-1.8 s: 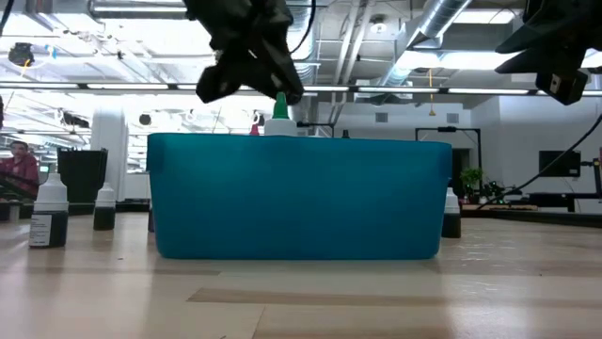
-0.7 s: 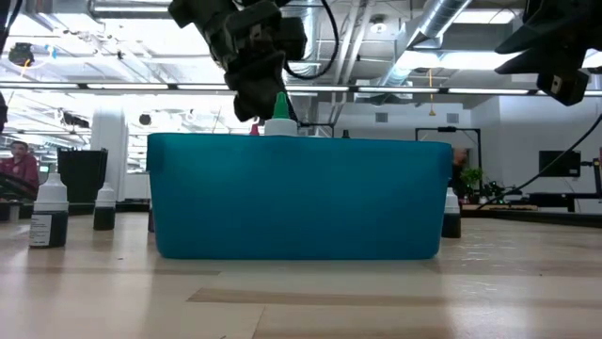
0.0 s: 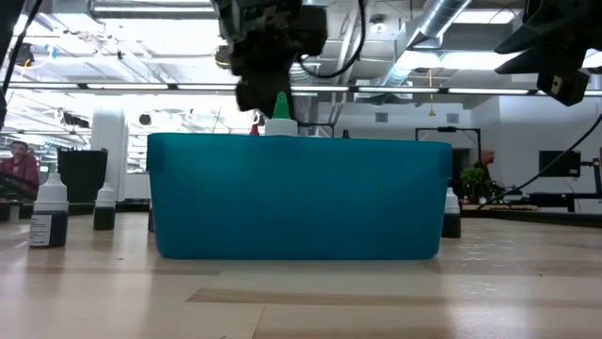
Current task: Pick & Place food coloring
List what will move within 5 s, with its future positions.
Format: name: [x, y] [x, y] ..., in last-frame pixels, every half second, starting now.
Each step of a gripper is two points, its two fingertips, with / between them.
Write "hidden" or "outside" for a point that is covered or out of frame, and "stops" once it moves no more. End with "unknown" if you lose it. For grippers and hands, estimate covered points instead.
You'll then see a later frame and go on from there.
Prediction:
teal plastic bin: [298, 197] [298, 197] [298, 197] [297, 197] [295, 196] [293, 196] [293, 196] [291, 196] [289, 196] [287, 196] [283, 196]
robot's left gripper: [292, 135]/[294, 131] [270, 149]/[274, 145] [246, 160]/[252, 158] [243, 179]/[250, 177] [235, 217]/[243, 216] [237, 218]/[247, 217] [230, 219]/[241, 218] [220, 215]/[230, 215] [217, 215]/[227, 215] [216, 215]/[228, 215] [214, 210]/[230, 210]

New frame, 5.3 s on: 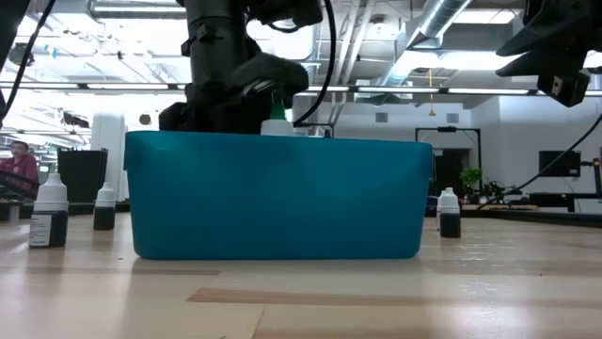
robot's left gripper: [224, 192]/[240, 191] [223, 169]/[238, 168] [214, 112]/[228, 111] [167, 42]/[181, 38] outside outside outside outside outside outside outside

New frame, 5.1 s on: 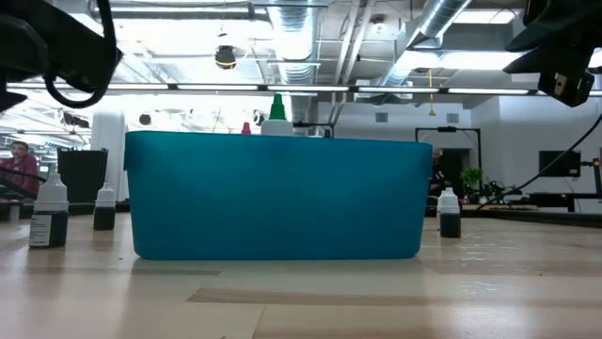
small dark dropper bottle: hidden hidden hidden hidden hidden hidden hidden [129, 7] [207, 15] hidden hidden
robot's left gripper: outside outside outside outside outside outside outside [141, 25]/[146, 17] [216, 40]/[223, 31] [212, 121]/[219, 118] [188, 184]/[192, 186]

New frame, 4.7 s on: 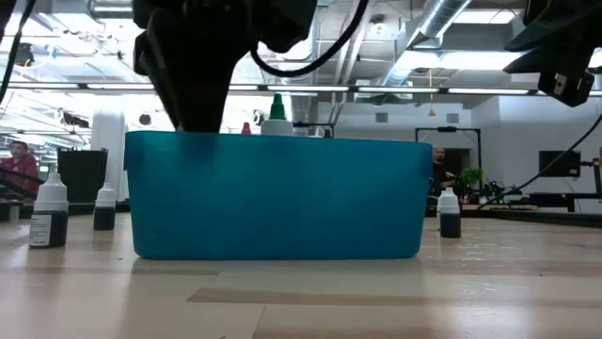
robot's left gripper: [195, 157]/[201, 157] [181, 198]/[185, 202] [180, 201]/[184, 206] [181, 201]/[184, 206] [183, 201]/[188, 206] [185, 198]/[194, 207] [183, 185]/[193, 193] [182, 119]/[190, 120] [158, 22]/[166, 0] outside outside

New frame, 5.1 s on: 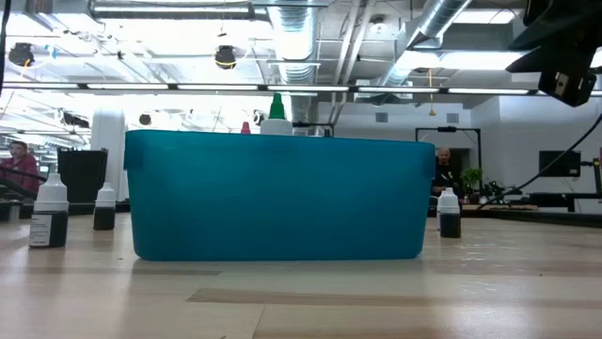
robot's left gripper: outside outside [119, 36]/[117, 16] [114, 84]/[111, 63] [111, 98]/[109, 79] [107, 102]/[104, 83] [93, 107]/[88, 87] [98, 104]/[93, 85] stops
robot's right gripper: [510, 52]/[508, 68] [509, 51]/[506, 67] [504, 29]/[498, 46] outside outside outside outside outside outside outside outside

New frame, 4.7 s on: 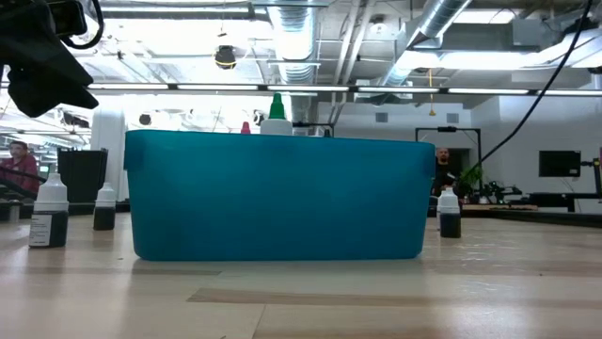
red food coloring bottle: hidden [600, 179] hidden hidden hidden hidden [600, 179] [600, 179] [600, 179] [600, 179] [591, 156]
robot's right gripper: outside outside outside outside outside outside outside/[599, 148] outside outside outside outside

